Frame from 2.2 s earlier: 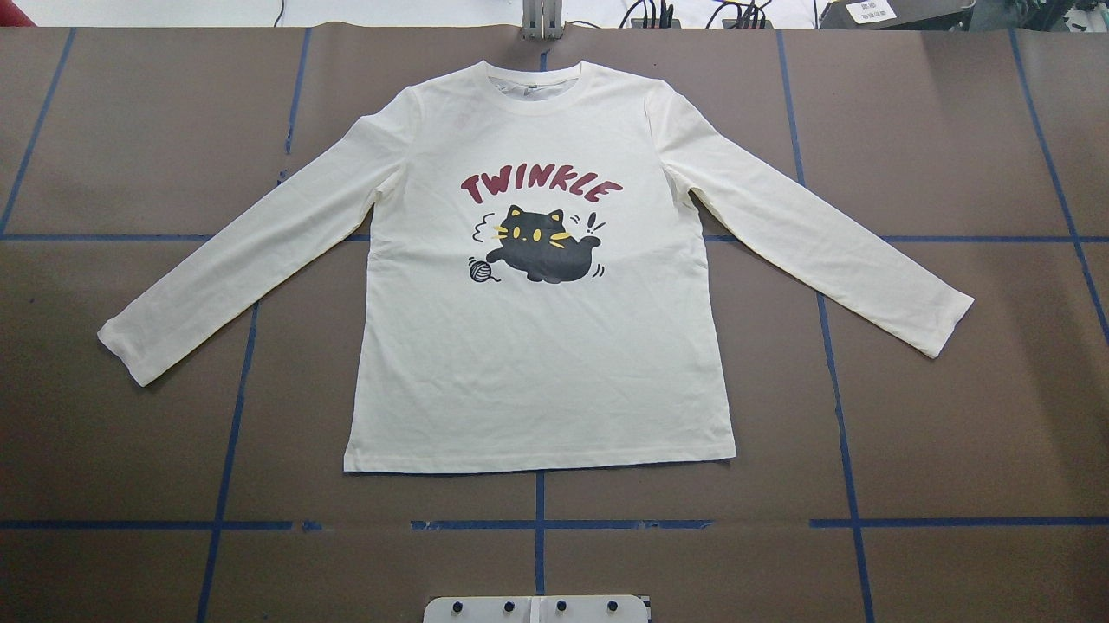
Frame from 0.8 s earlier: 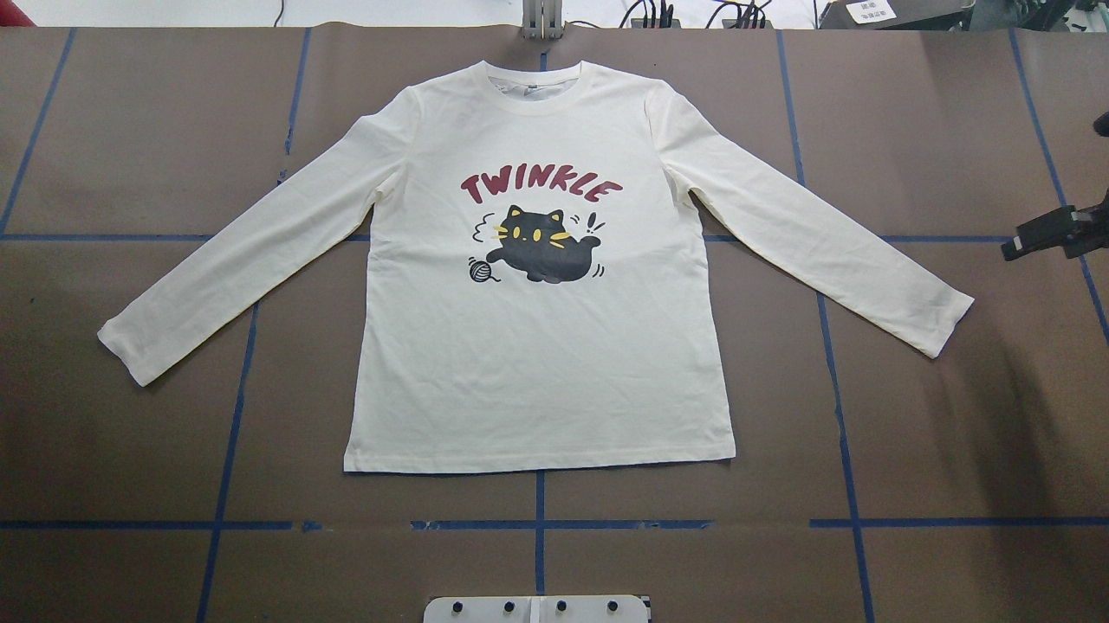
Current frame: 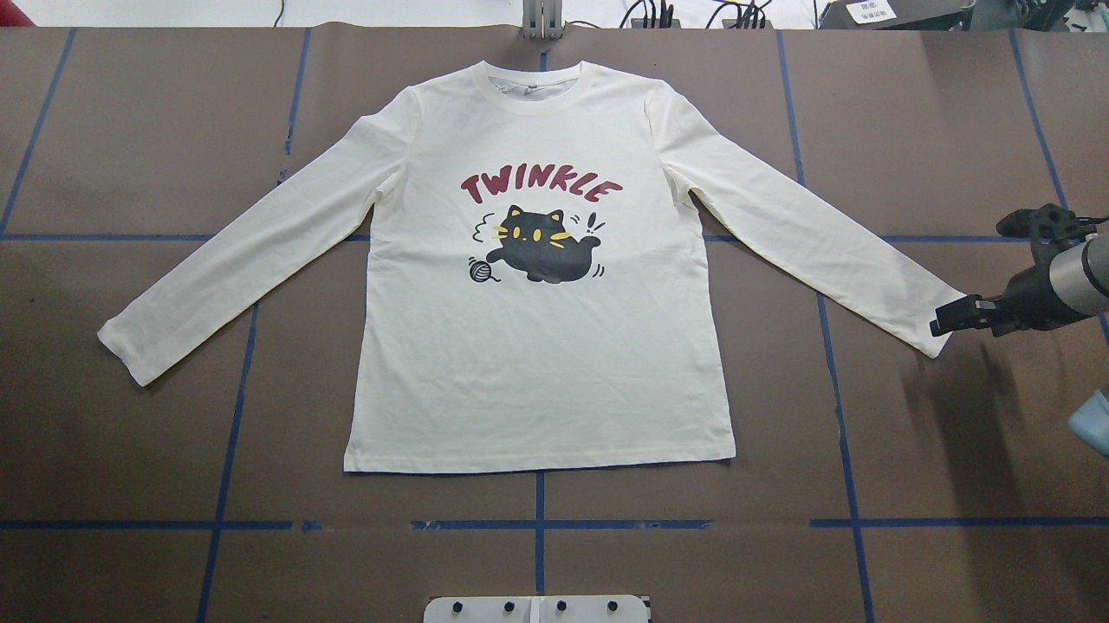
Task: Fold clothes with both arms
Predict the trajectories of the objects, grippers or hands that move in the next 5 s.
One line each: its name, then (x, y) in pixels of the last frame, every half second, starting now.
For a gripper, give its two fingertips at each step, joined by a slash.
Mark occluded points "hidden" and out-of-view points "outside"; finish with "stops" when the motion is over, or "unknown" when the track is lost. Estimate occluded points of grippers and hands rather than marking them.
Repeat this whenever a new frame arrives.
white long-sleeve cat shirt: (535, 272) (535, 272) (535, 272) (535, 272) (531, 270) (525, 268) (510, 269) (502, 272) stops
robot's right gripper: (934, 330)/(991, 330) (924, 325)/(980, 325) (928, 327)/(971, 327) (925, 322)/(947, 322) (902, 291)/(903, 291) (799, 196)/(800, 197) (609, 67)/(611, 68) (460, 85)/(461, 85) (365, 134)/(376, 132) (339, 160)/(395, 151) (466, 144)/(534, 139)

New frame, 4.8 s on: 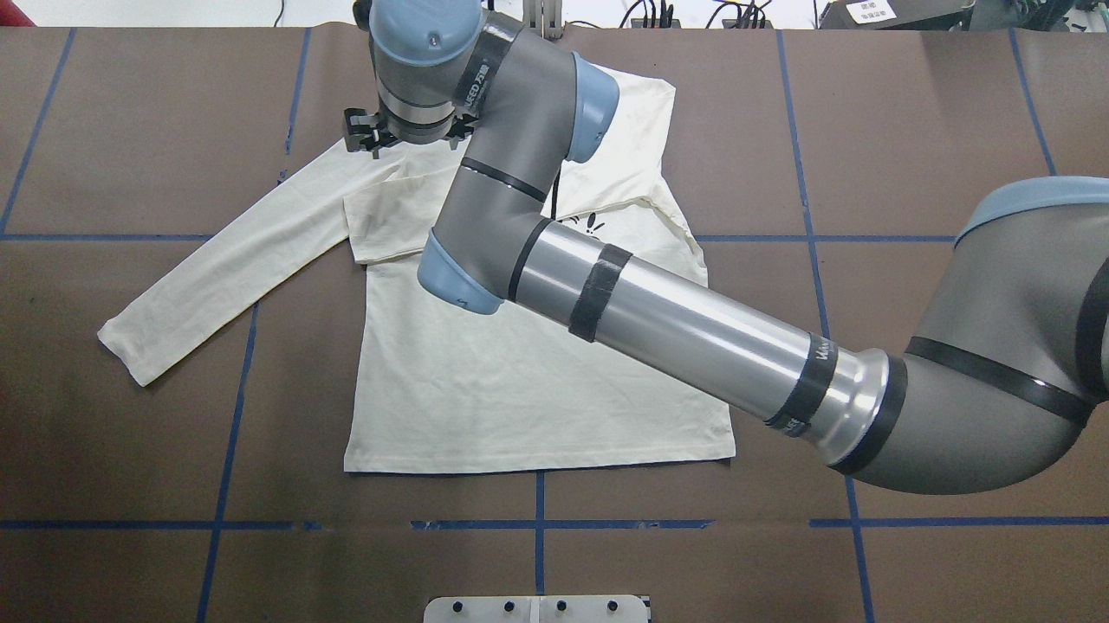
white long-sleeve cat shirt: (501, 273) (501, 273) (501, 273) (501, 273) (501, 273) (501, 273) (501, 273) (503, 273) (515, 272) (531, 273) (538, 276)
robot's left gripper: outside outside/(0, 247) (62, 347)/(124, 322) (84, 360)/(148, 336) (86, 359)/(149, 336) (94, 361)/(153, 339) (130, 350)/(145, 345) (148, 344)/(149, 343) (221, 242)/(223, 241) (398, 126)/(400, 125) (613, 113)/(614, 111)
robot's right gripper: (383, 153)/(454, 144) (576, 139)/(642, 137) (727, 137)/(791, 132) (766, 139)/(829, 132) (769, 140)/(832, 134) (769, 142)/(832, 135) (766, 139)/(830, 133) (774, 144)/(838, 137) (835, 175)/(899, 170) (881, 211)/(947, 207) (884, 214)/(950, 210)

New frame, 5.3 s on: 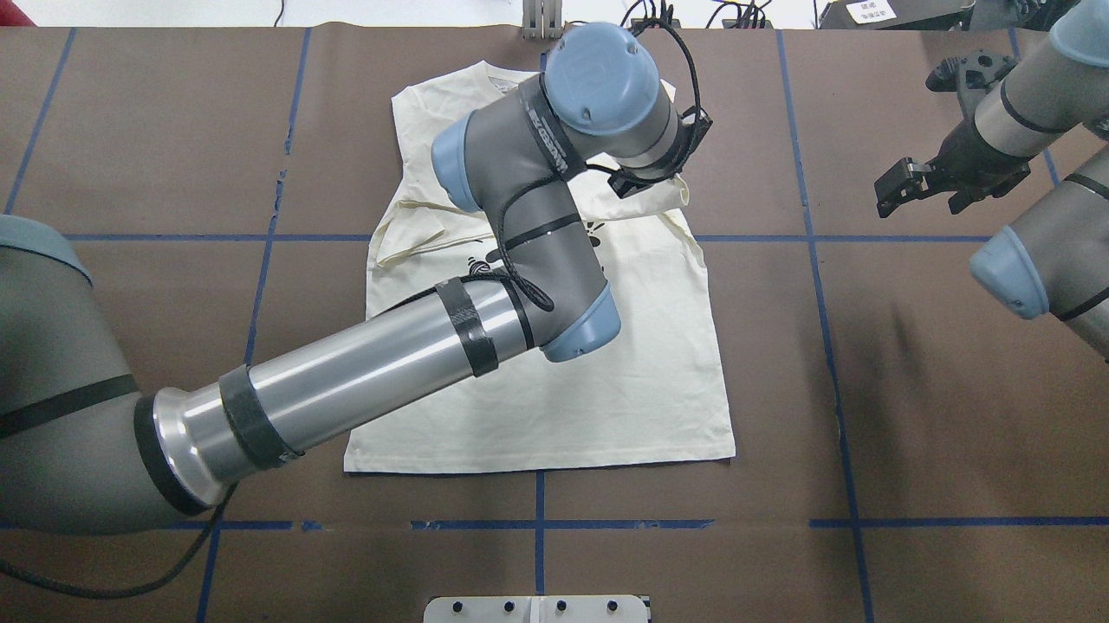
robot's left gripper: (670, 173)/(676, 169) (645, 219)/(694, 193) (525, 237)/(586, 215) (401, 263)/(470, 255) (382, 265)/(453, 259) (380, 266)/(451, 259) (379, 267)/(449, 260) (374, 271)/(444, 264) (347, 298)/(415, 286) (338, 415)/(395, 393) (331, 448)/(386, 428)
robot's right gripper: (882, 212)/(948, 208) (873, 206)/(939, 203) (807, 235)/(873, 237) (734, 355)/(798, 365) (708, 431)/(772, 438) (705, 445)/(764, 451) (716, 450)/(742, 452) (718, 447)/(719, 447) (710, 434)/(711, 434) (706, 417)/(707, 417) (698, 408)/(699, 408)

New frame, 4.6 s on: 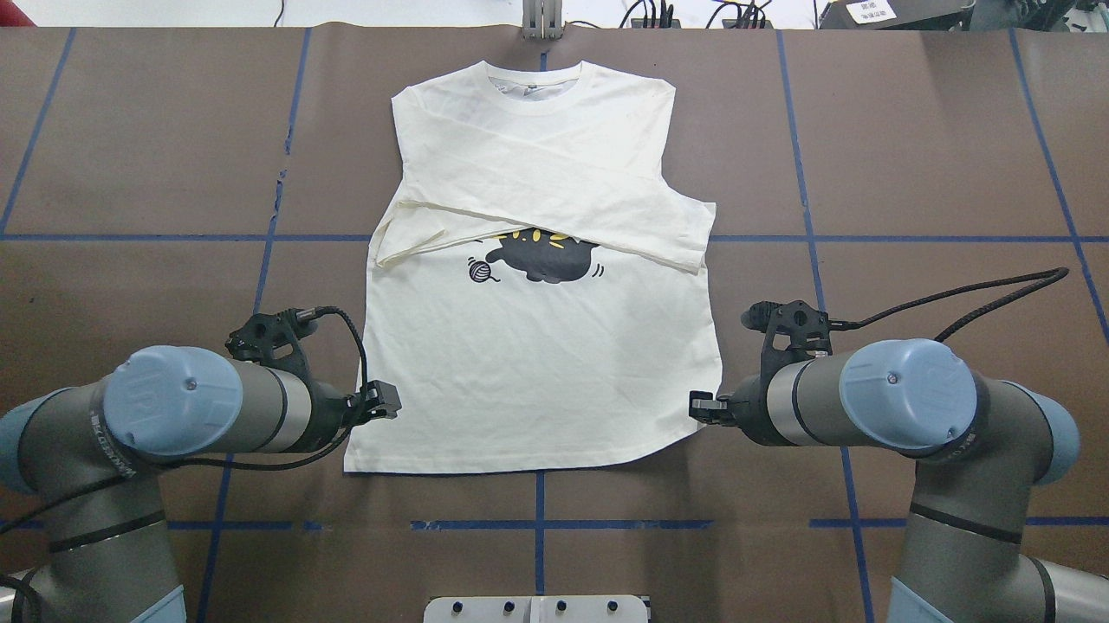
white long-sleeve cat shirt: (539, 279) (539, 279) (539, 279) (539, 279) (539, 279) (539, 279) (542, 293) (548, 349) (549, 356) (545, 326) (544, 286)
robot's left gripper: (338, 430)/(392, 409) (332, 454)/(386, 434) (332, 461)/(385, 442) (329, 462)/(380, 444) (344, 454)/(370, 445) (366, 452)/(367, 451) (361, 453)/(362, 453) (324, 490)/(325, 490) (336, 531)/(337, 531) (338, 401)/(339, 401) (344, 238)/(345, 237)
robot's right gripper: (705, 414)/(706, 414) (698, 407)/(699, 407) (699, 404)/(700, 404) (699, 403)/(701, 403) (700, 402)/(701, 402) (700, 403)/(702, 403) (719, 428)/(720, 429) (772, 497)/(773, 497) (746, 493)/(747, 493) (731, 338)/(732, 338) (721, 224)/(722, 224)

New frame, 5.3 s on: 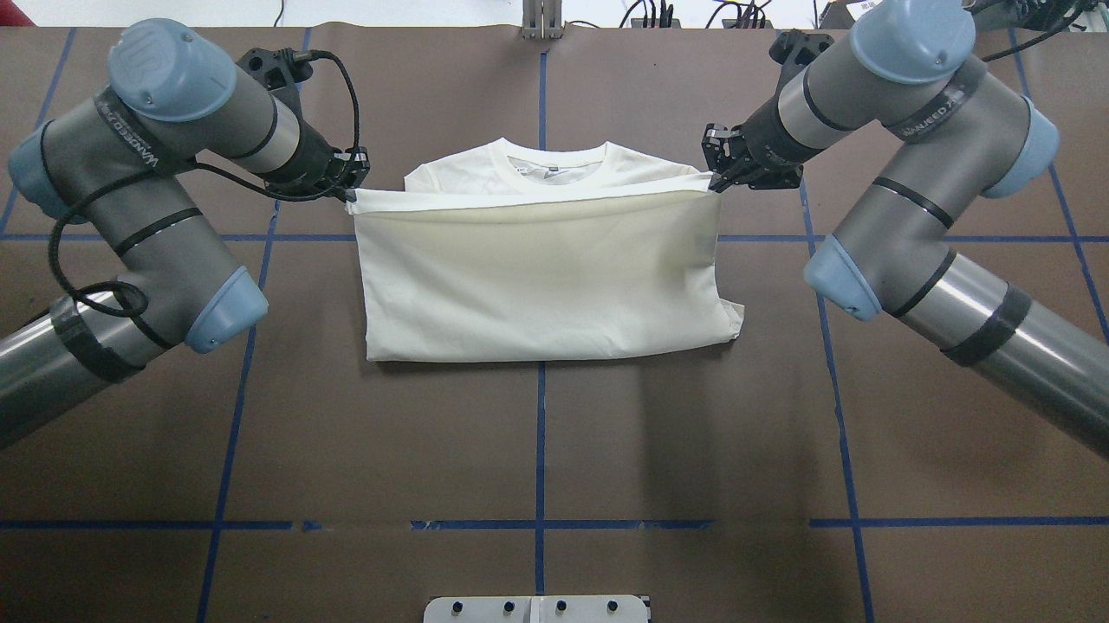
white long-sleeve cat shirt: (542, 261) (546, 250) (547, 248) (549, 246) (549, 246) (549, 246) (549, 246) (557, 254) (564, 262) (573, 271) (640, 363)
robot's left gripper: (352, 195)/(353, 195) (365, 176)/(365, 176) (369, 168)/(369, 167) (382, 159)/(383, 158) (375, 160)/(400, 151) (365, 156)/(421, 134) (370, 154)/(428, 131) (369, 156)/(426, 133) (370, 158)/(427, 135) (369, 159)/(426, 135) (375, 169)/(432, 146)
robot's right gripper: (714, 185)/(715, 185) (710, 157)/(711, 157) (710, 150)/(711, 151) (707, 149)/(708, 150) (698, 156)/(709, 161) (678, 239)/(728, 257) (698, 319)/(754, 336) (686, 313)/(738, 327) (696, 310)/(723, 317) (721, 359)/(725, 360) (756, 514)/(760, 514)

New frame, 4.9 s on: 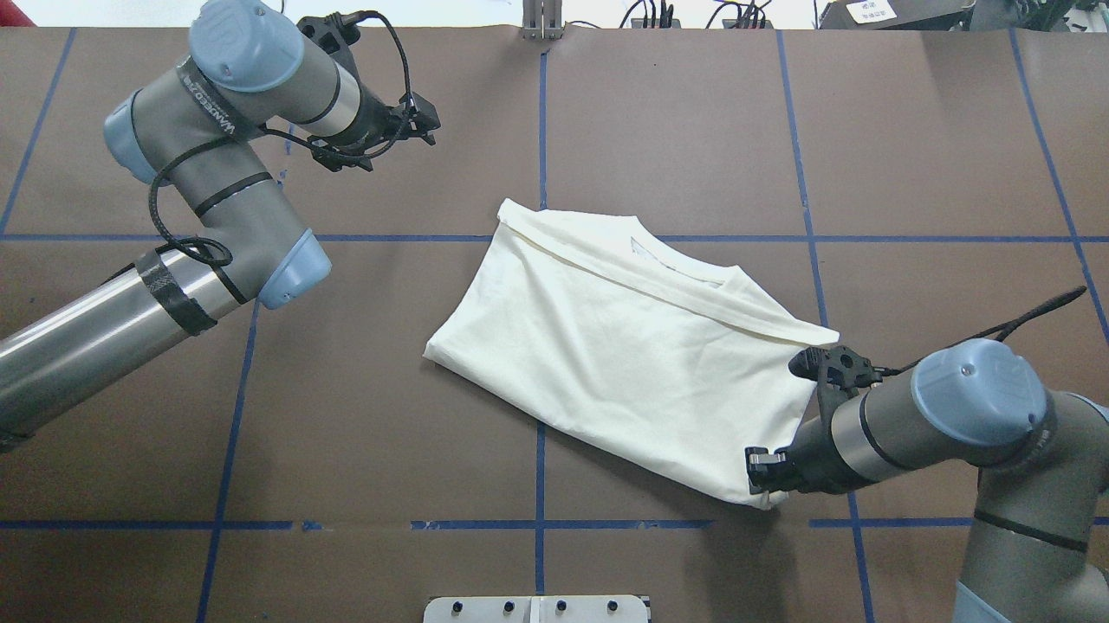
white long-sleeve cat shirt: (634, 350) (659, 407) (659, 407) (659, 407) (655, 408) (623, 376) (589, 341) (562, 305) (553, 289) stops
robot's left gripper: (373, 164)/(430, 141) (399, 209)/(456, 184) (427, 353)/(482, 320) (437, 406)/(486, 374) (452, 395)/(472, 382) (457, 359)/(461, 356) (432, 242)/(436, 240) (468, 166)/(472, 164) (449, 138)/(469, 131) (396, 131)/(455, 114) (370, 161)/(437, 143)
robot's right gripper: (751, 483)/(755, 484) (739, 555)/(765, 557) (701, 400)/(764, 415) (697, 355)/(759, 373) (695, 353)/(756, 371) (696, 352)/(757, 370) (697, 351)/(758, 369) (698, 346)/(760, 364) (684, 335)/(745, 353) (658, 331)/(722, 341) (610, 364)/(675, 362)

